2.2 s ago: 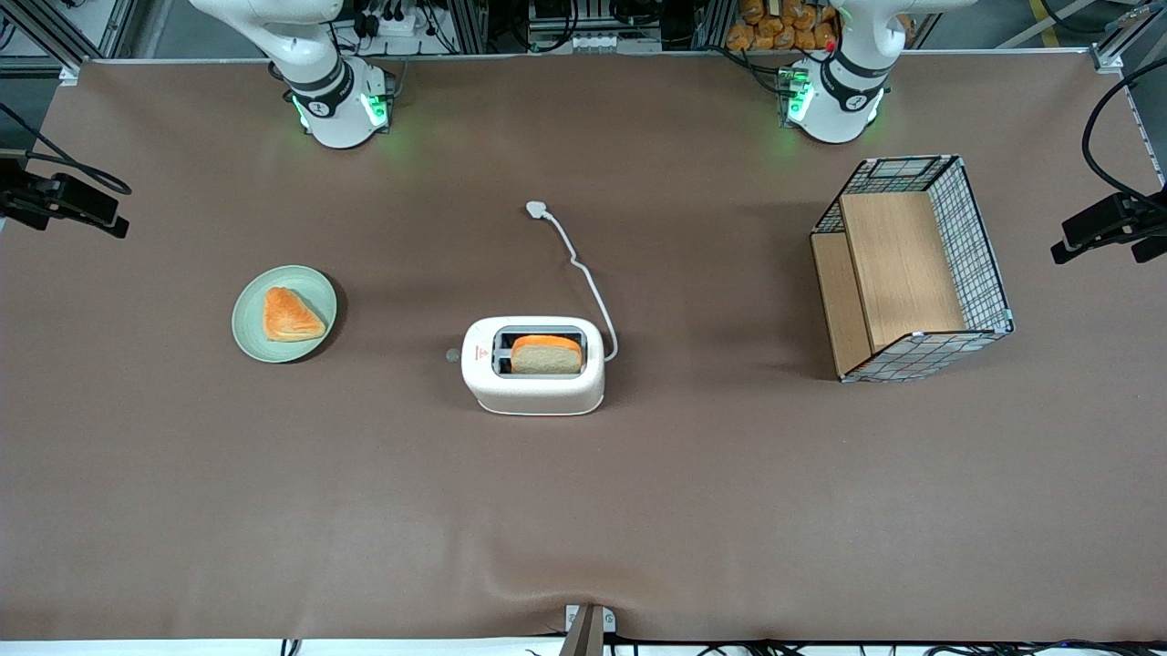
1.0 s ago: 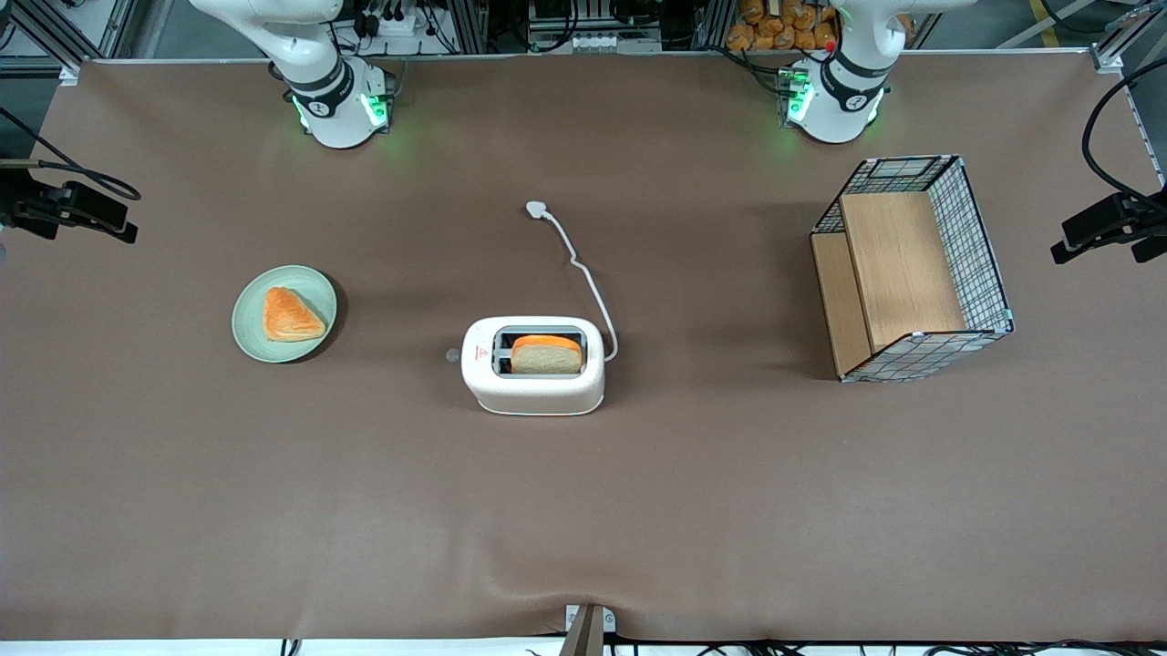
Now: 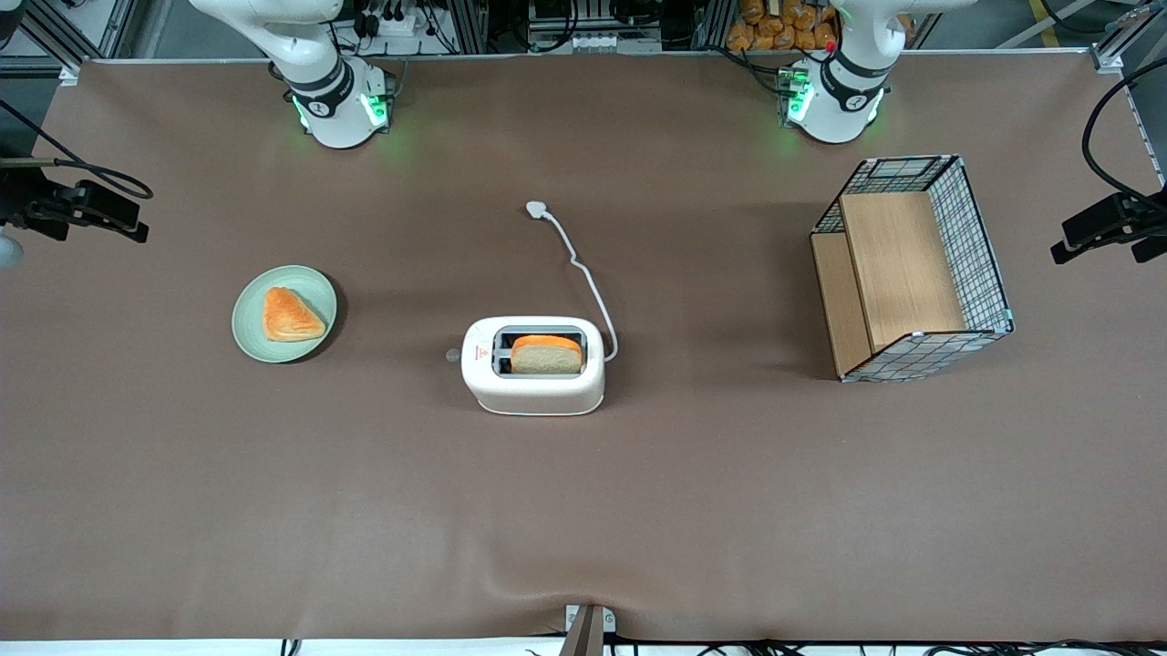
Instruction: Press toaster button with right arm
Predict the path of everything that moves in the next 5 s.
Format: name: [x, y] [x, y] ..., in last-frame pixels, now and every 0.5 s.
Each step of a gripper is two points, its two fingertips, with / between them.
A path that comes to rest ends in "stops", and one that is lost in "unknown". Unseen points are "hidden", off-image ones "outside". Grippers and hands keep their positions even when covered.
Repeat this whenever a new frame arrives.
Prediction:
gripper: [71, 235]/[144, 236] [75, 237]/[147, 238] [140, 256]/[211, 250] [177, 270]/[246, 260] [202, 277]/[267, 266] [279, 305]/[335, 292] [342, 314]/[396, 298] [397, 330]/[426, 321] [431, 345]/[432, 345] [449, 347]/[450, 347] [453, 352]/[454, 352]

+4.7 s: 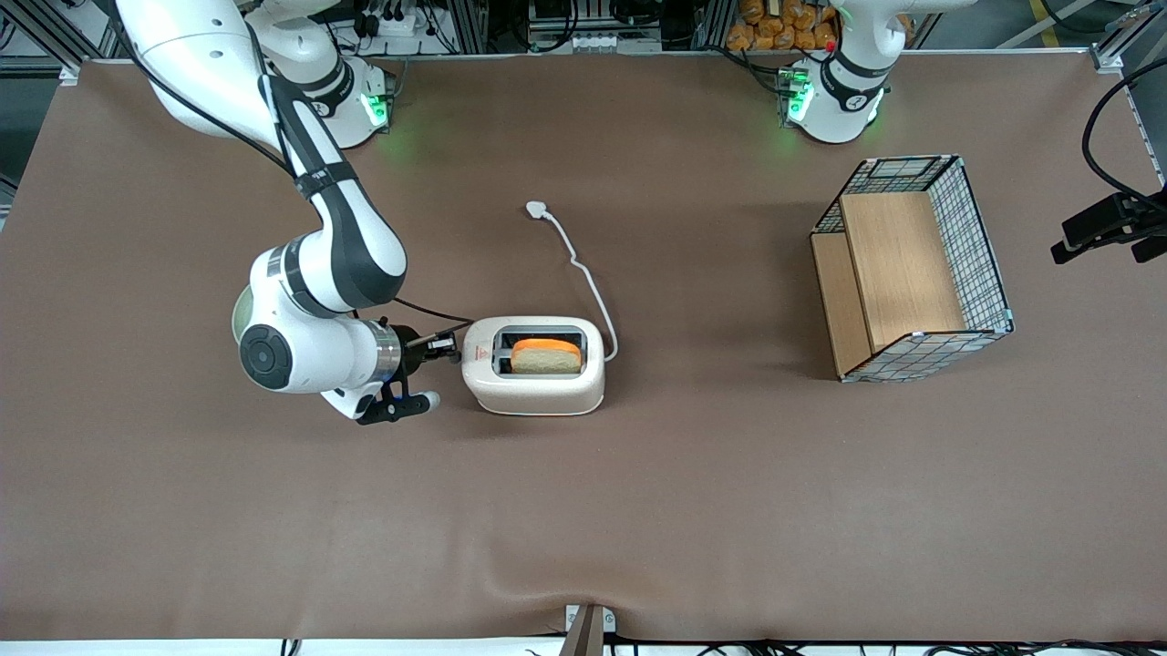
gripper: [451, 348]/[452, 348] [456, 354]/[456, 353] [458, 357]/[458, 357] [458, 358]/[458, 358] [458, 359]/[459, 359] [429, 362]/[433, 361] [285, 367]/[322, 362] [170, 328]/[229, 320] [110, 270]/[176, 263] [64, 232]/[131, 235] [25, 224]/[98, 230]

